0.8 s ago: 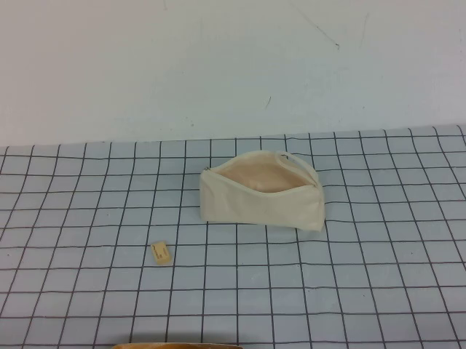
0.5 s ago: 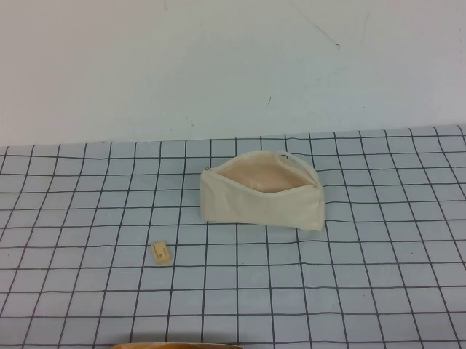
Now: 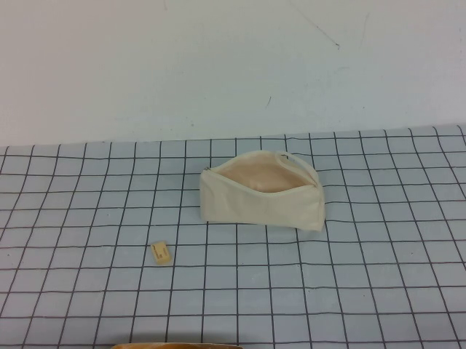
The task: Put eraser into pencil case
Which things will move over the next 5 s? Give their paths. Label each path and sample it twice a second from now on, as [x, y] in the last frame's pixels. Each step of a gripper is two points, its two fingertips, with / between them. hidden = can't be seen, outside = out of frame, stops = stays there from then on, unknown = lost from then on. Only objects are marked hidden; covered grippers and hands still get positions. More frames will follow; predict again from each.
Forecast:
small yellow eraser: [161, 252] [161, 252] [161, 252] [161, 252] [161, 252] [161, 252] [160, 256] [194, 195] hidden hidden hidden
robot's left gripper: outside outside [59, 250]/[59, 250] [142, 224]/[142, 224] [132, 248]/[168, 259] [148, 245]/[177, 247] [152, 250]/[173, 250] [179, 199]/[191, 200] [247, 142]/[258, 144] [242, 131]/[261, 134] [177, 165]/[178, 165]

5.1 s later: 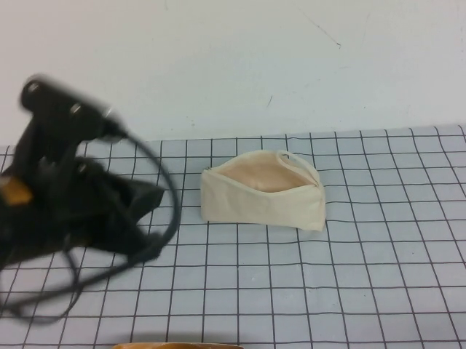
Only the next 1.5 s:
robot's left gripper: [162, 186]/[162, 186] [49, 283]/[49, 283] outside outside

